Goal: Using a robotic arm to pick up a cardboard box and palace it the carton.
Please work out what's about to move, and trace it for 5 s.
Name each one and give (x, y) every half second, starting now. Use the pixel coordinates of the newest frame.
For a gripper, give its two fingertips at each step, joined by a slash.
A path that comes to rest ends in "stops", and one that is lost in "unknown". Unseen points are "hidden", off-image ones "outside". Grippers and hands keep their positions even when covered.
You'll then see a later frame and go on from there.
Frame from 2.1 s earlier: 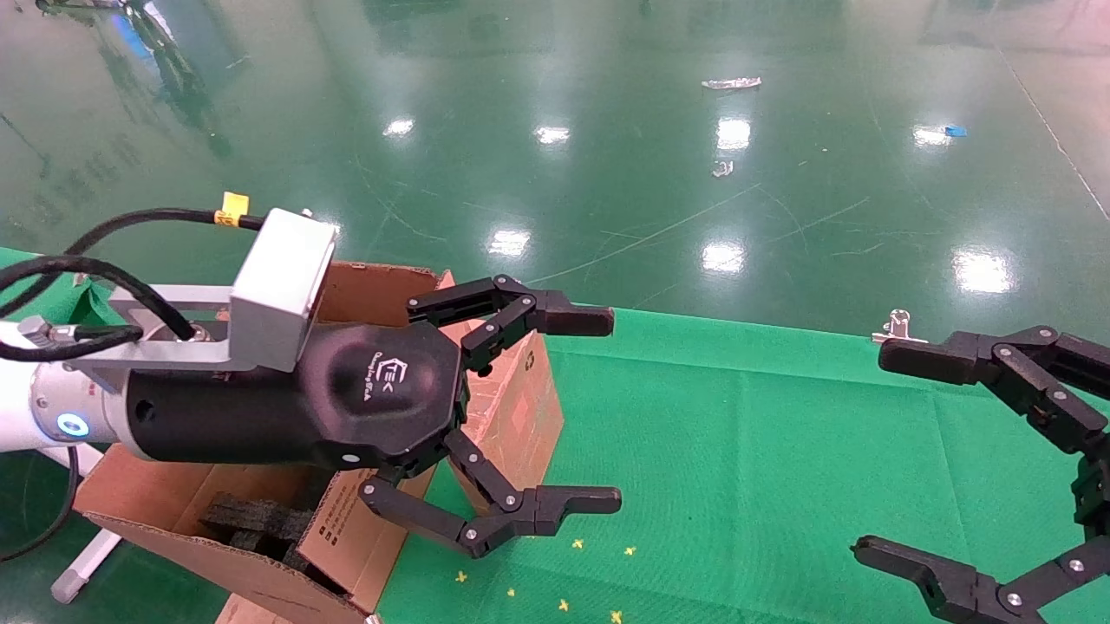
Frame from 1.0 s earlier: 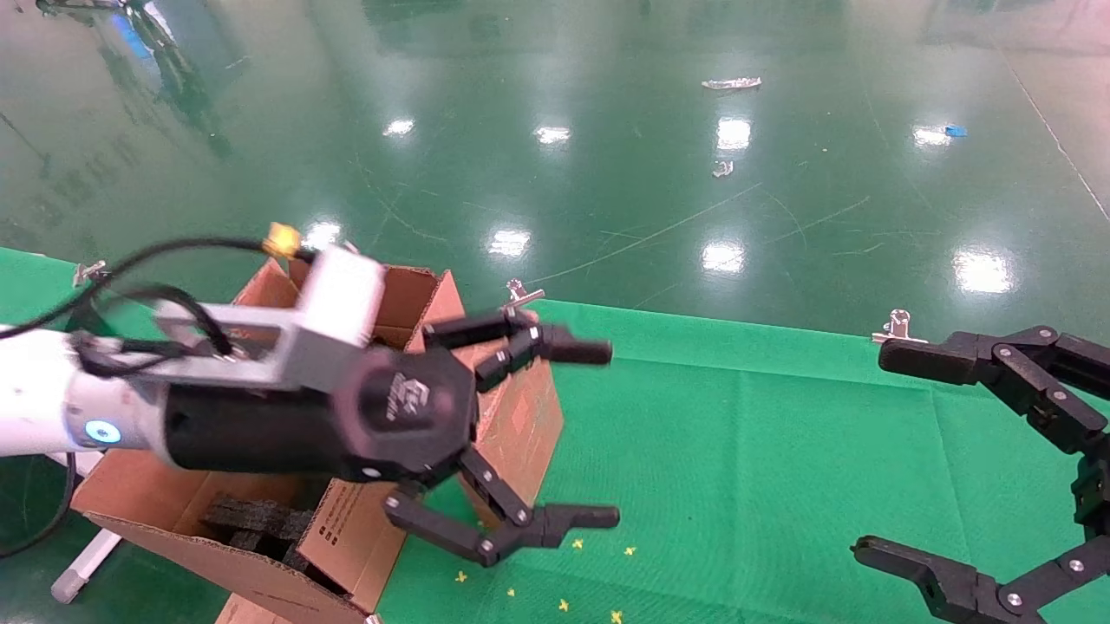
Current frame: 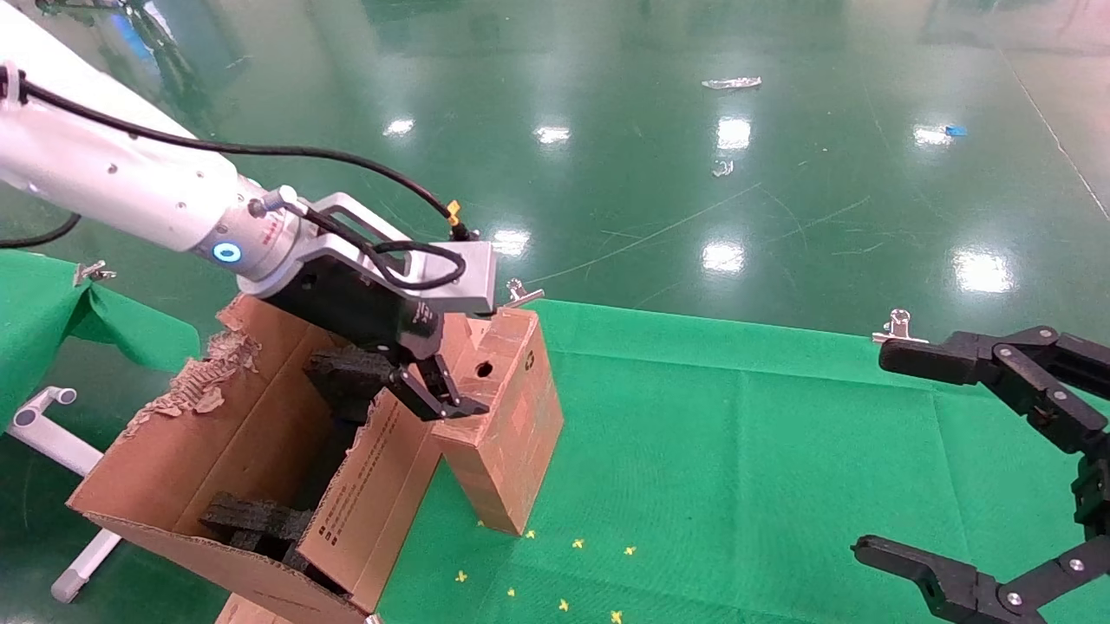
small brown cardboard box: (501, 419) (501, 419) (501, 419) (501, 419) (501, 419) (501, 419) (500, 419) (503, 414) (496, 224) (239, 179) (244, 296)
left gripper: (493, 314)/(489, 409) (475, 328)/(472, 419) (474, 336)/(487, 418) (465, 350)/(498, 416) (456, 363)/(509, 415) (453, 377)/(512, 418) (459, 394)/(506, 426) (467, 400)/(499, 426) (437, 225)/(456, 241) (184, 180)/(201, 191) (200, 295)/(217, 306)
right gripper: (879, 355)/(853, 549) (879, 355)/(853, 549) (879, 355)/(853, 549) (879, 355)/(853, 549) (879, 355)/(853, 549) (872, 361)/(848, 537) (854, 377)/(833, 505) (838, 404)/(826, 463) (834, 428)/(831, 440) stops

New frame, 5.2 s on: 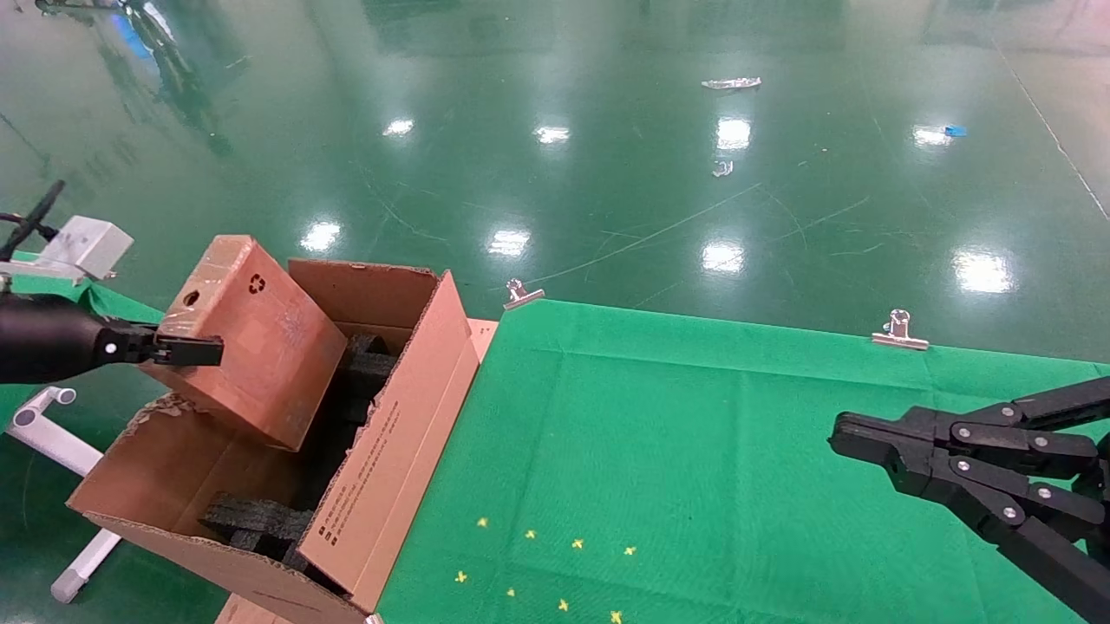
small brown cardboard box: (246, 343) (220, 376) (235, 406) (261, 435) (275, 449) (279, 449) (277, 446) (281, 454) (297, 479) (303, 489) (303, 489)
left gripper: (206, 341)/(224, 352) (196, 373)/(212, 385) (215, 406)/(230, 419) (252, 439)/(269, 454) (270, 455)/(287, 471) (267, 455)/(298, 473) (256, 444)/(306, 466) (252, 395)/(305, 417) (262, 300)/(293, 312) (274, 257)/(317, 269) (379, 256)/(426, 291)
right gripper: (834, 428)/(831, 440) (838, 404)/(826, 465) (858, 372)/(836, 514) (874, 357)/(849, 543) stops

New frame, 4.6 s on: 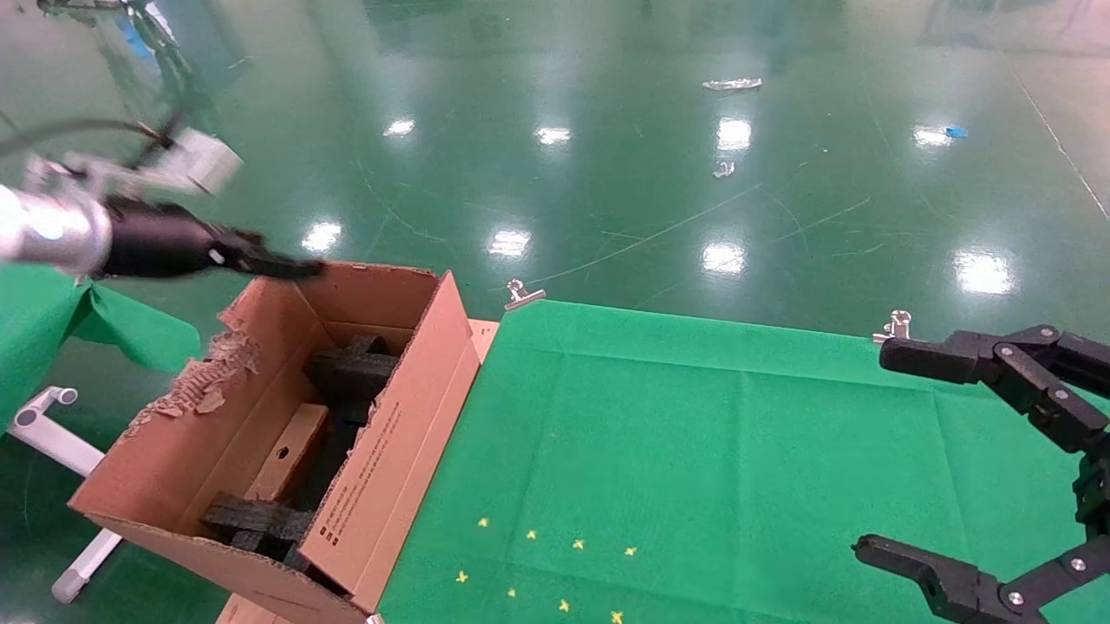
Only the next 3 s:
left gripper: (277, 255)/(326, 269) (404, 257)/(451, 296) (503, 263)/(539, 326) (574, 283)/(600, 393) (588, 296)/(608, 431) (601, 310)/(615, 469) (612, 321)/(621, 499)

